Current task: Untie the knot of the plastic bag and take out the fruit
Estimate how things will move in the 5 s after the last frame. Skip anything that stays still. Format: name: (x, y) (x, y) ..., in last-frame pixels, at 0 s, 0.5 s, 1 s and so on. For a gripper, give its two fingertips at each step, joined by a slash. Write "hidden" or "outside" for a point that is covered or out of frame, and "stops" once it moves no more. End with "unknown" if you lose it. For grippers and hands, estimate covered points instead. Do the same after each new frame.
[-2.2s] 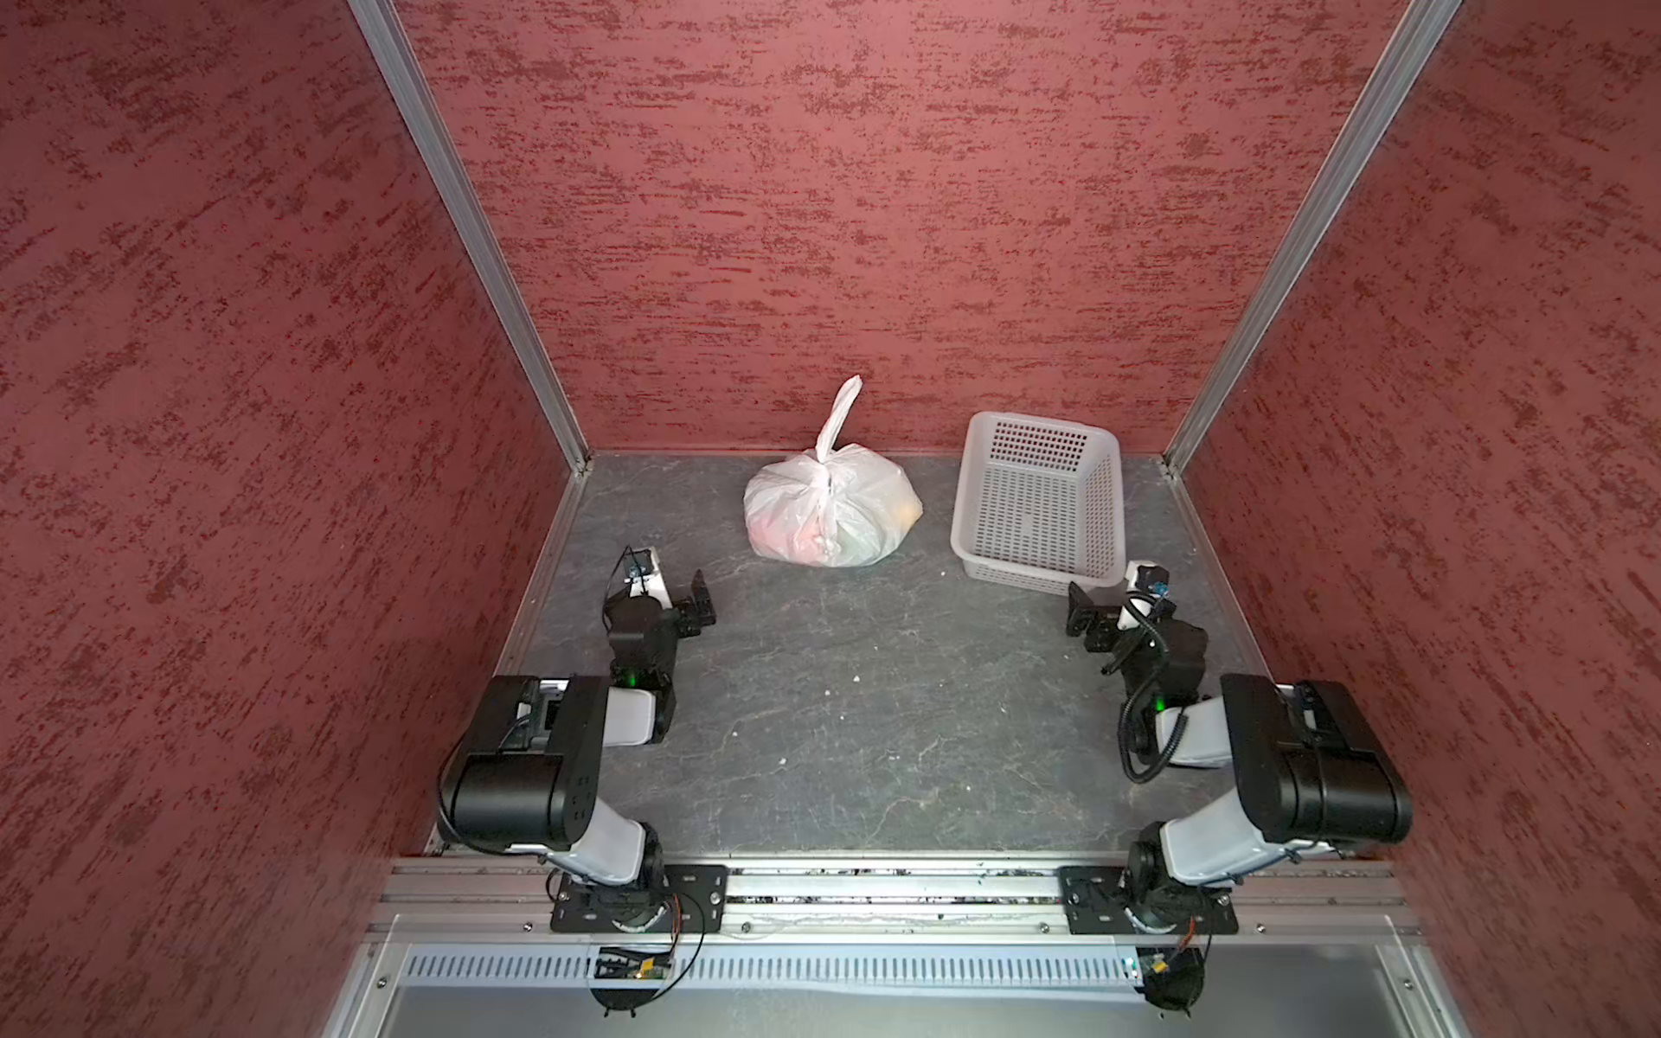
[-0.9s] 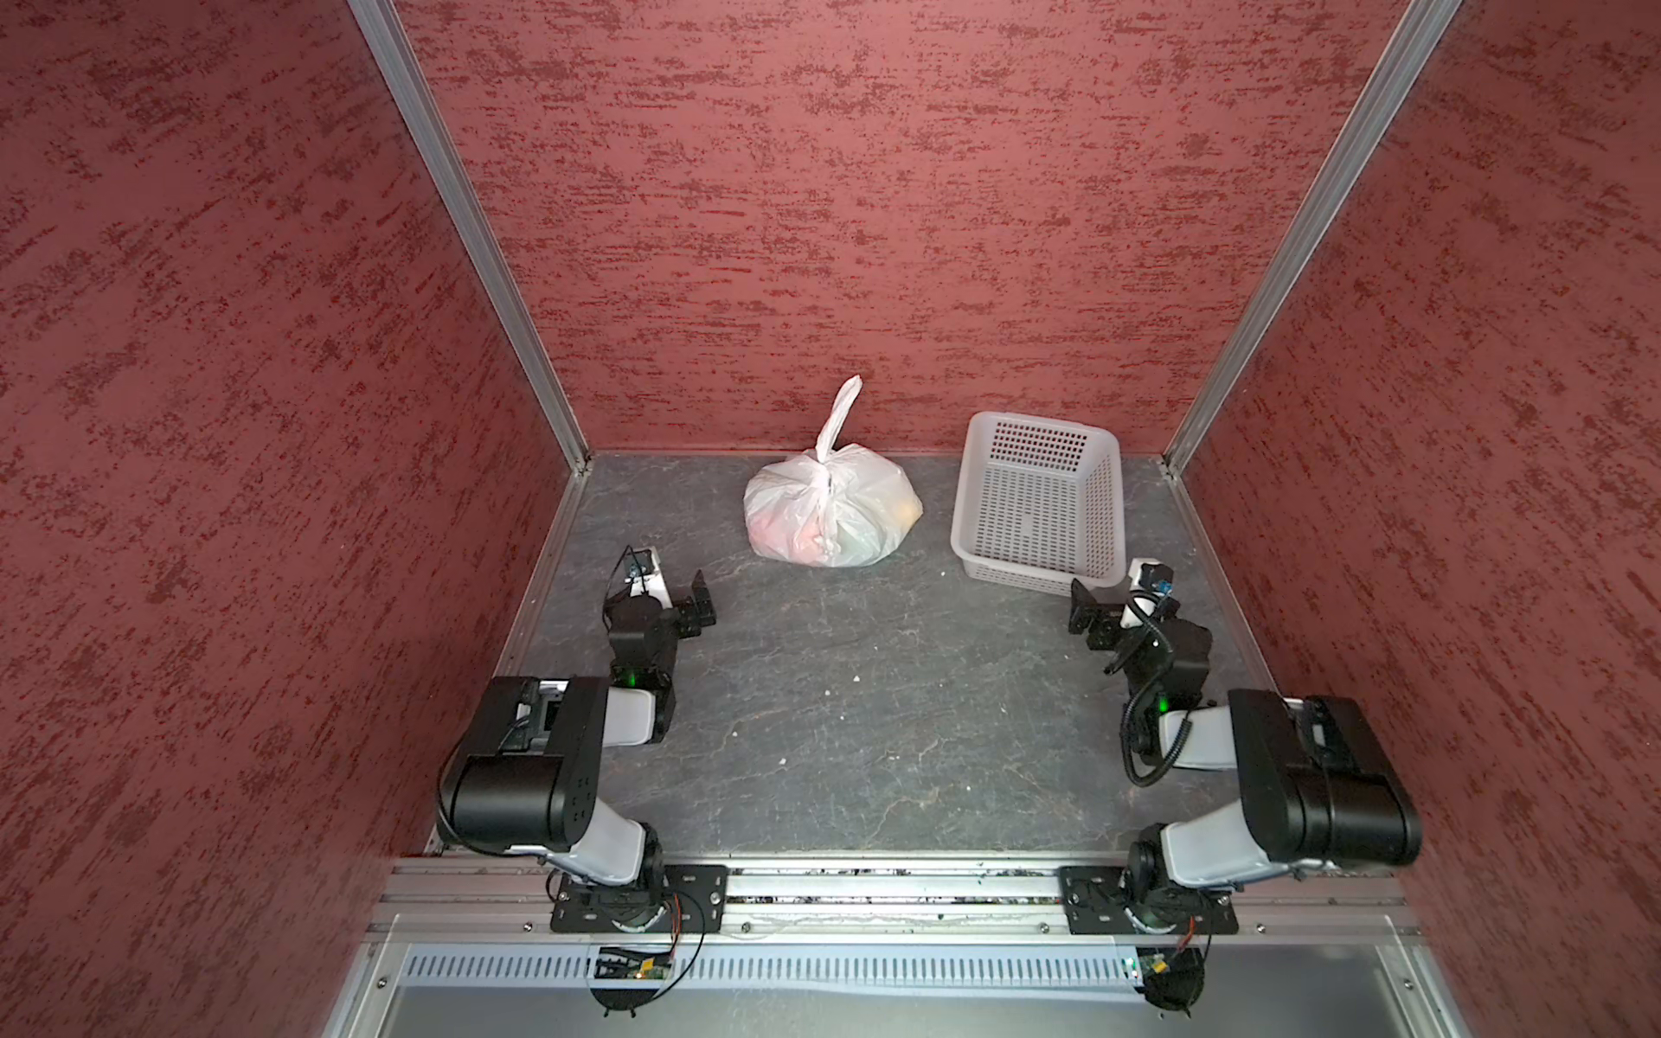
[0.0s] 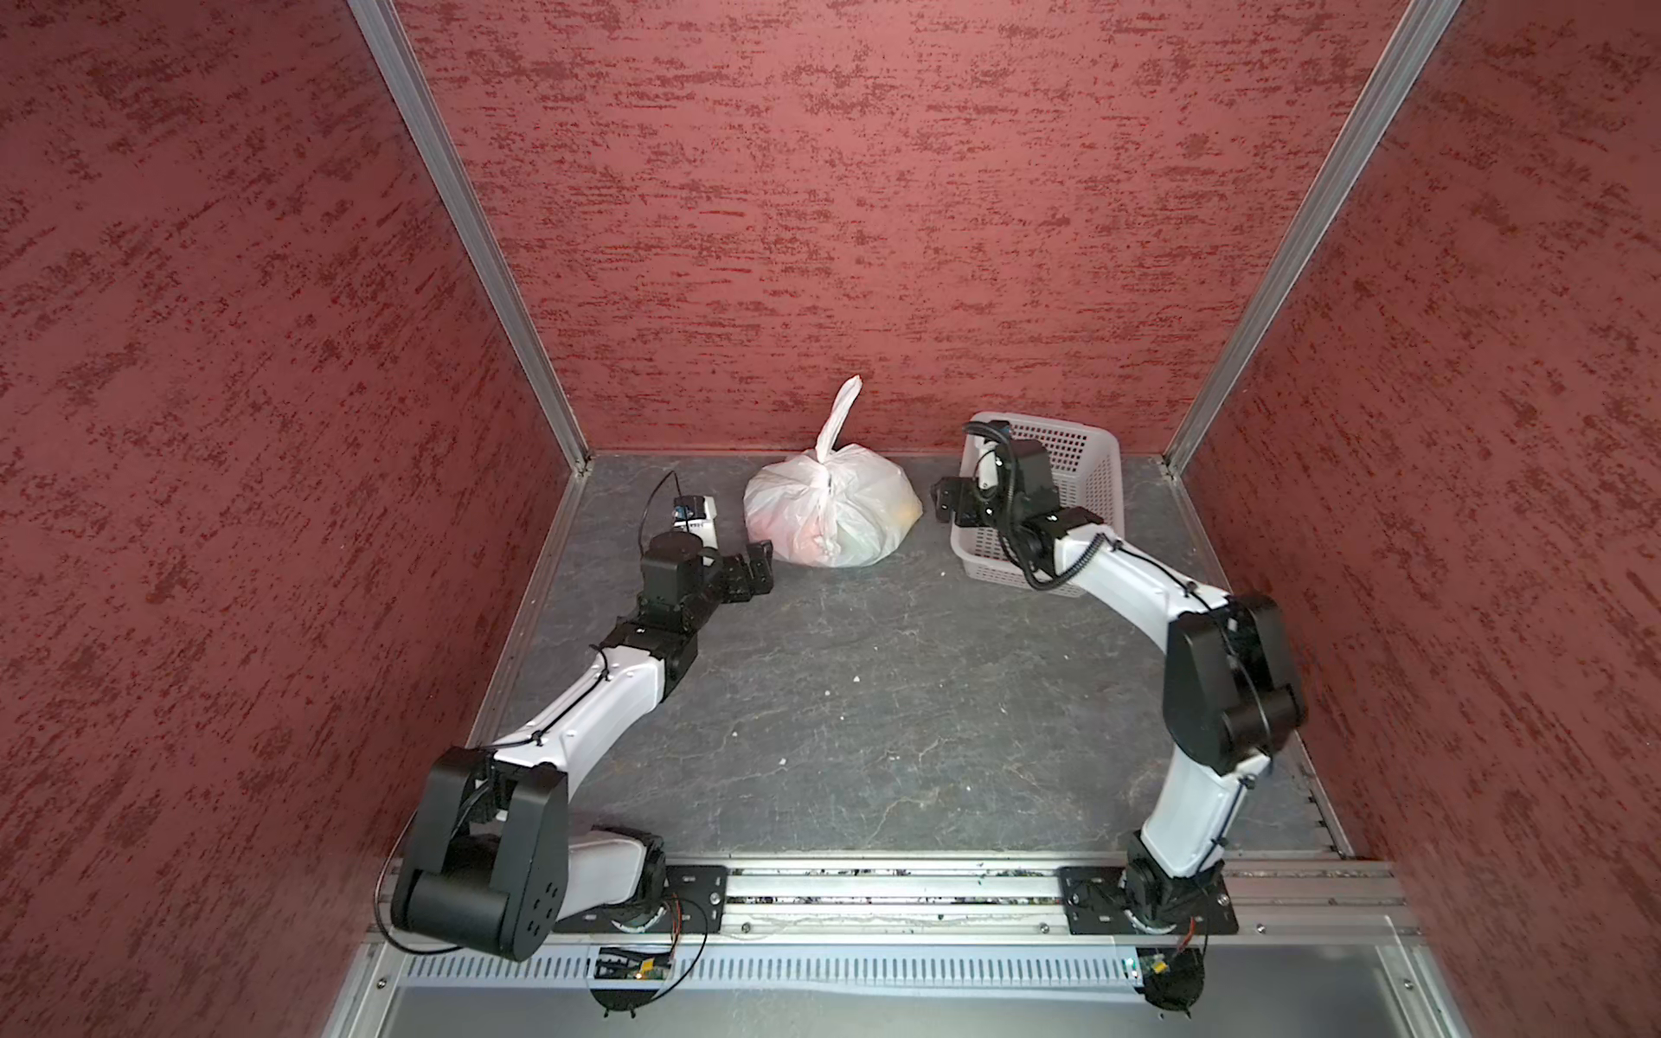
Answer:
white plastic bag of fruit: (830, 503) (830, 503) (830, 503) (831, 503) (833, 503) (836, 508) (855, 539) (895, 609) (914, 642) stops
white perforated basket: (1038, 501) (1050, 500) (1094, 503) (1134, 511) stops
robot's left gripper: (710, 550)/(769, 545) (737, 564)/(795, 558) (743, 568)/(800, 563) (755, 550)/(812, 546) (784, 479)/(835, 476) (819, 483)/(850, 482) (846, 524)/(847, 524) (893, 608)/(895, 609) (852, 596)/(892, 603) (840, 615)/(879, 621) (865, 627)/(908, 643)
robot's right gripper: (938, 487)/(991, 488) (949, 506)/(976, 508) (1011, 525)/(1022, 526) (1036, 524)/(1074, 527) (1028, 492)/(1087, 497) (1031, 514)/(1091, 522) (1022, 513)/(1081, 523) (985, 539)/(1043, 544) (935, 588)/(988, 575) (926, 627)/(952, 616) (947, 611)/(949, 610)

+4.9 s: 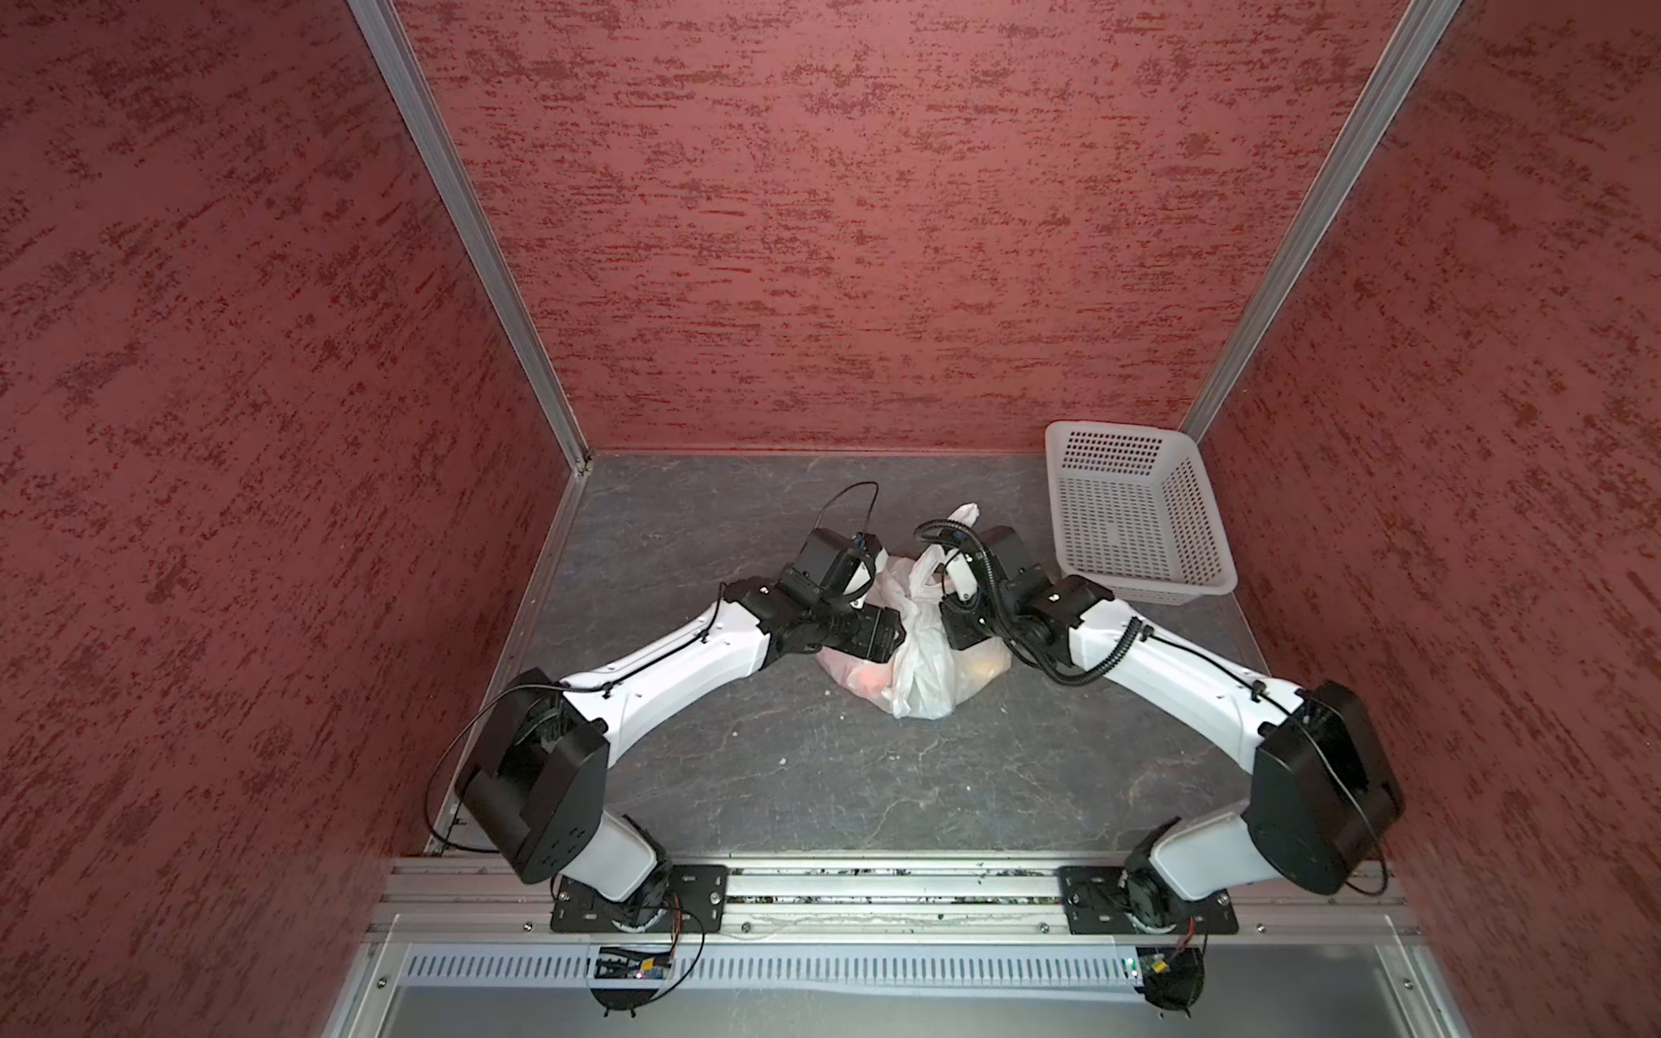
white plastic bag of fruit: (914, 636) (914, 630) (912, 624) (906, 618) (909, 617) (912, 616) (915, 613) stops
robot's left gripper: (857, 622)/(903, 638) (875, 624)/(888, 629) (827, 603)/(828, 604) (796, 622)/(798, 622) (822, 595)/(879, 618) (874, 593)/(926, 636) (867, 577)/(902, 605) (856, 553)/(858, 554) (856, 547)/(860, 550) (841, 550)/(870, 568) (848, 556)/(898, 592)
robot's right gripper: (948, 612)/(949, 611) (943, 610)/(944, 609) (978, 591)/(979, 591) (1004, 591)/(1028, 591) (980, 588)/(1033, 567) (973, 576)/(1023, 550) (968, 573)/(1012, 548) (968, 572)/(1019, 543) (959, 568)/(1004, 530) (958, 582)/(998, 534) (955, 530)/(965, 518)

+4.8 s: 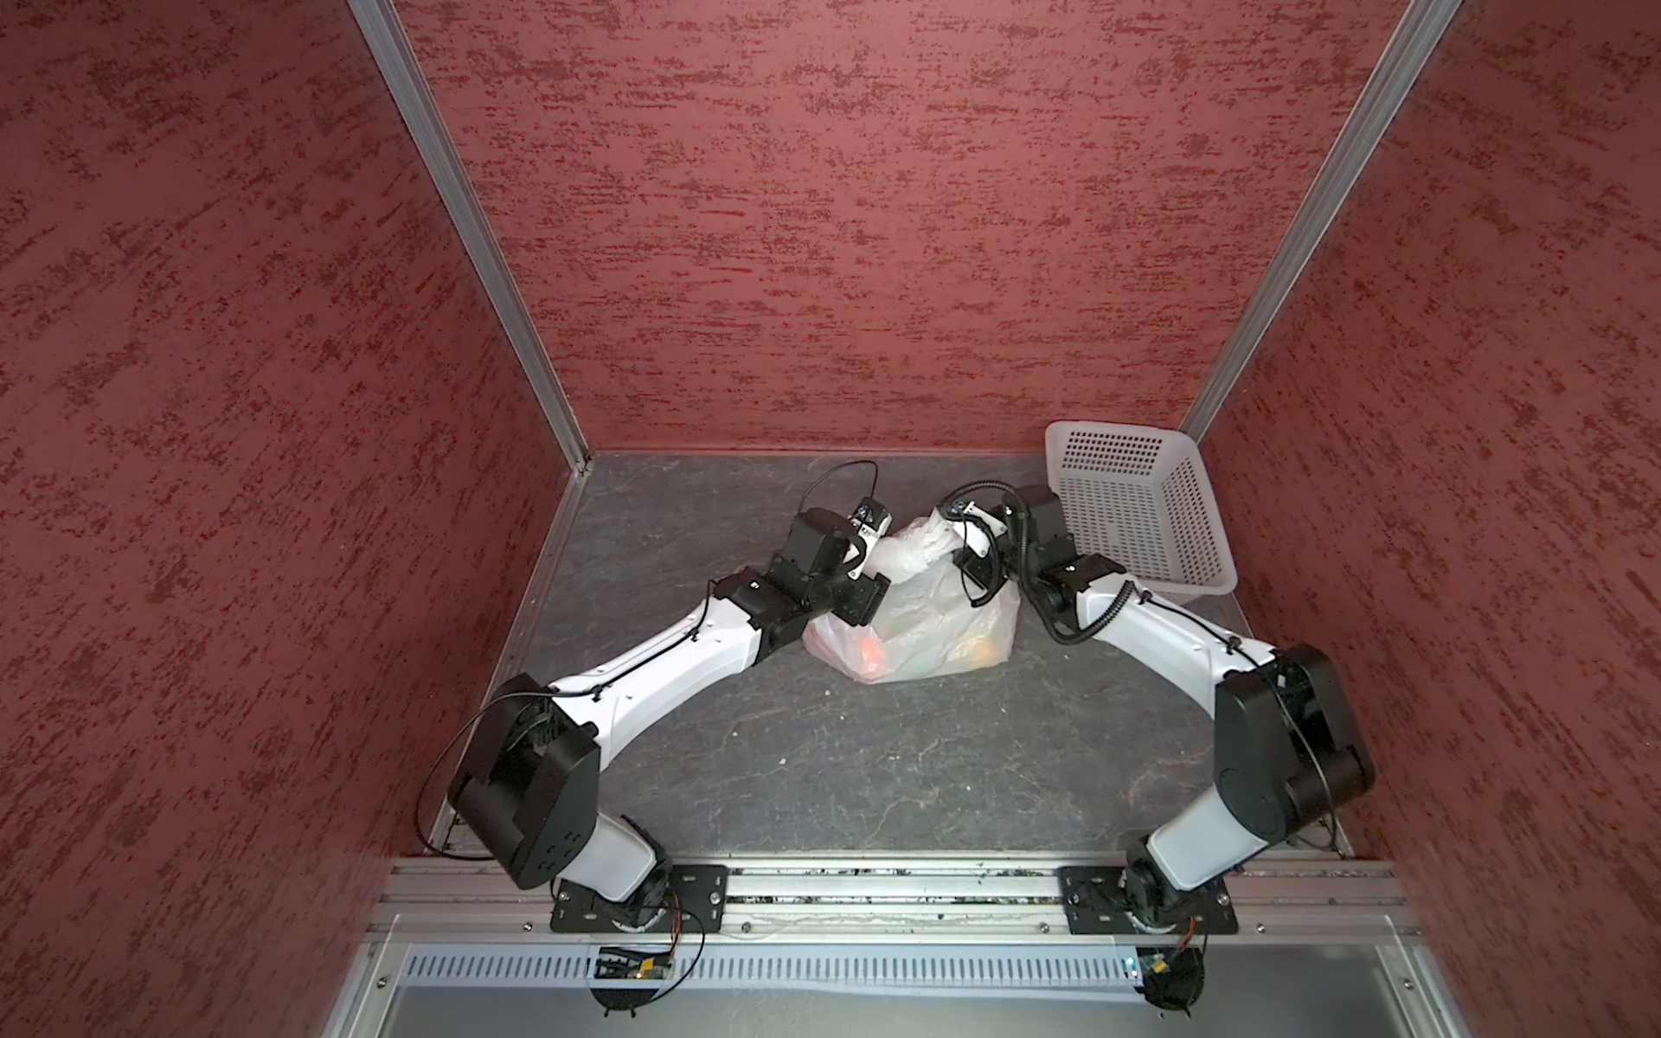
robot's left gripper: (848, 557)/(886, 583) (862, 546)/(910, 585) (877, 541)/(880, 544) (855, 550)/(856, 551) (822, 560)/(823, 560) (847, 568)/(848, 568) (858, 556)/(859, 557) (833, 536)/(876, 564) (893, 488)/(940, 522) (855, 519)/(913, 538) (788, 522)/(848, 538)
robot's right gripper: (954, 552)/(980, 521) (960, 538)/(961, 536) (960, 545)/(961, 544) (952, 545)/(953, 544) (1011, 539)/(1013, 538) (1008, 546)/(1047, 530) (930, 542)/(973, 502) (954, 504)/(955, 503) (961, 509)/(963, 508) (967, 509)/(969, 509) (968, 532)/(969, 531)

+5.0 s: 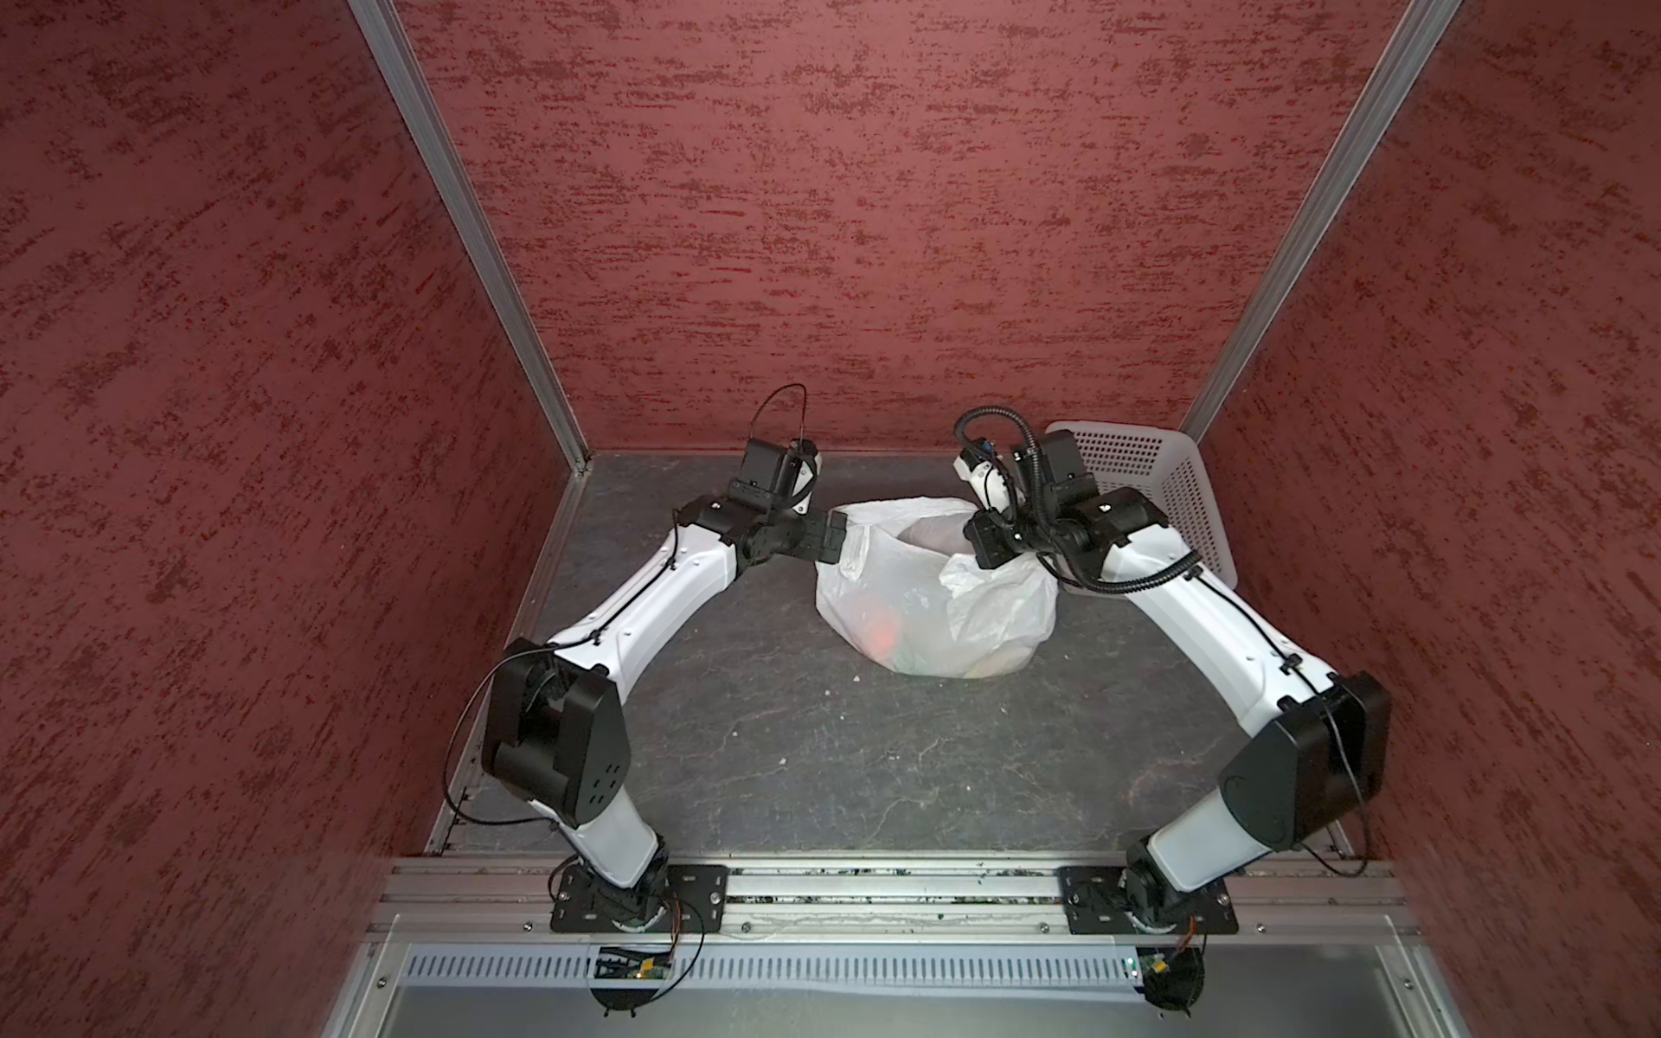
robot's left gripper: (784, 521)/(844, 535) (856, 519)/(915, 546) (837, 487)/(897, 501) (793, 505)/(843, 513) (824, 526)/(827, 527) (821, 495)/(883, 523) (823, 459)/(881, 487) (809, 486)/(811, 486) (815, 545)/(816, 546) (837, 594)/(838, 595) (838, 593)/(839, 593)
robot's right gripper: (968, 532)/(969, 531) (965, 523)/(966, 522) (963, 524)/(964, 524) (965, 522)/(967, 521) (967, 520)/(968, 520) (965, 519)/(966, 519) (970, 523)/(972, 522) (965, 525)/(966, 524) (958, 505)/(959, 504) (941, 556)/(988, 535) (890, 533)/(936, 491)

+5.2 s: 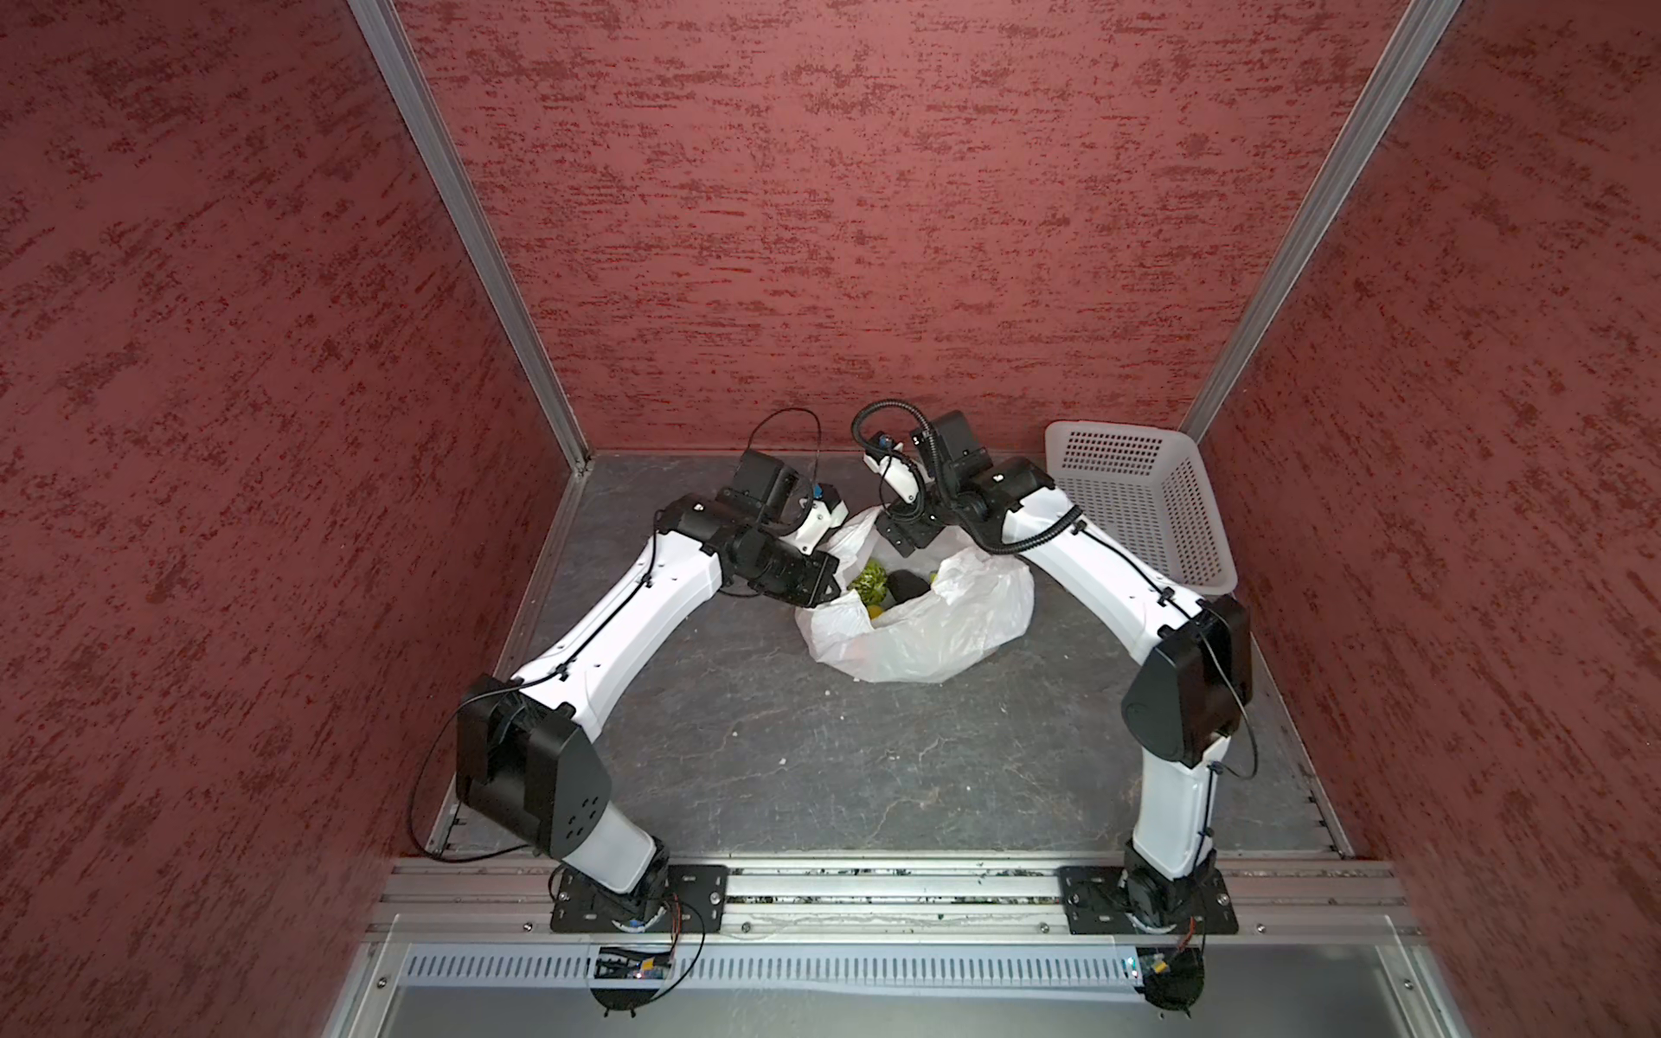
white plastic bag of fruit: (916, 599) (914, 602) (913, 605) (911, 608) (915, 609) (917, 606) (914, 603) (909, 606) (906, 620) (908, 634) (913, 642)
robot's left gripper: (835, 594)/(837, 594) (787, 550)/(845, 566) (824, 548)/(885, 566) (796, 577)/(825, 582) (830, 592)/(832, 592) (842, 588)/(843, 588) (847, 607)/(849, 607) (840, 594)/(841, 595) (836, 579)/(838, 578) (840, 608)/(842, 608) (845, 616)/(846, 616)
robot's right gripper: (886, 528)/(925, 488) (902, 518)/(903, 517) (897, 519)/(898, 518) (903, 537)/(904, 536) (888, 553)/(925, 524) (888, 574)/(932, 551) (855, 540)/(904, 533) (871, 576)/(920, 569) (881, 653)/(931, 640) (864, 623)/(918, 612) (877, 657)/(932, 653)

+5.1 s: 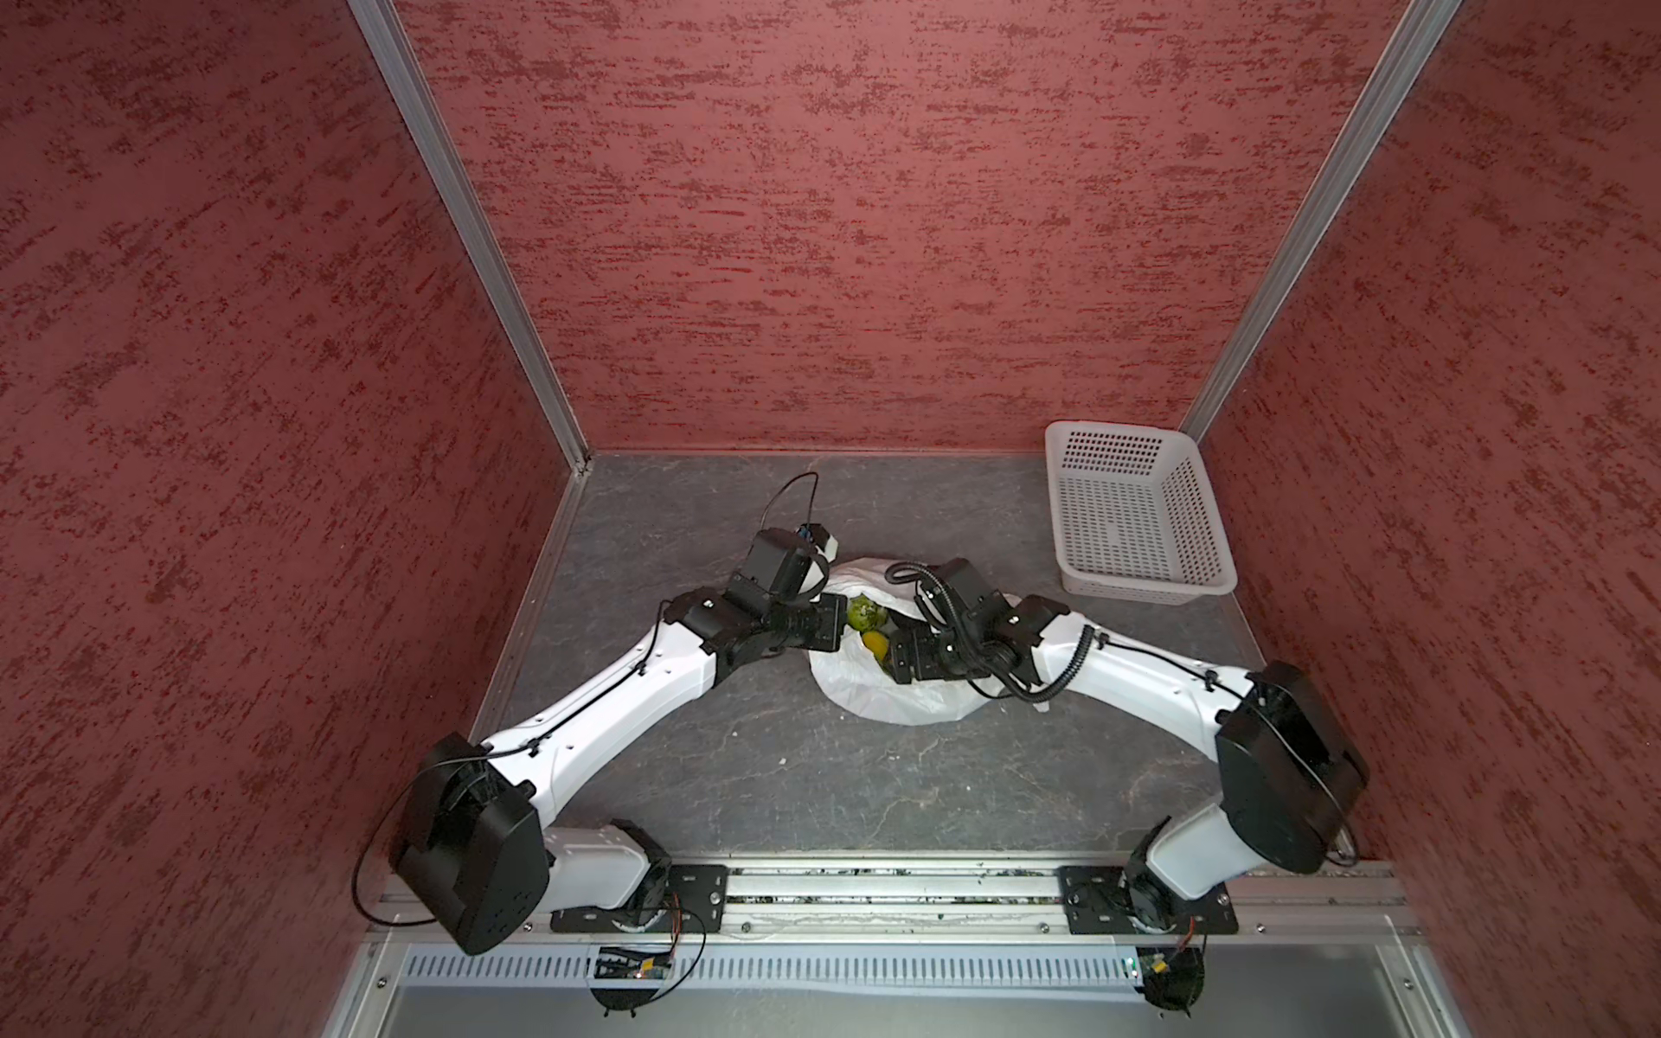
robot's left gripper: (843, 619)/(845, 619) (845, 627)/(847, 627) (865, 674)/(867, 675) (872, 657)/(873, 657) (878, 675)/(880, 676) (886, 659)/(888, 659) (870, 654)/(872, 654) (871, 652)/(873, 652) (870, 651)/(872, 651) (868, 643)/(870, 643) (875, 677)/(877, 677)
robot's right gripper: (885, 666)/(940, 662) (895, 712)/(956, 705) (884, 578)/(942, 592) (905, 618)/(963, 629) (918, 671)/(978, 684) (897, 651)/(954, 663) (899, 665)/(957, 670) (873, 665)/(930, 650) (878, 691)/(930, 671) (864, 667)/(915, 646) (885, 630)/(937, 617)

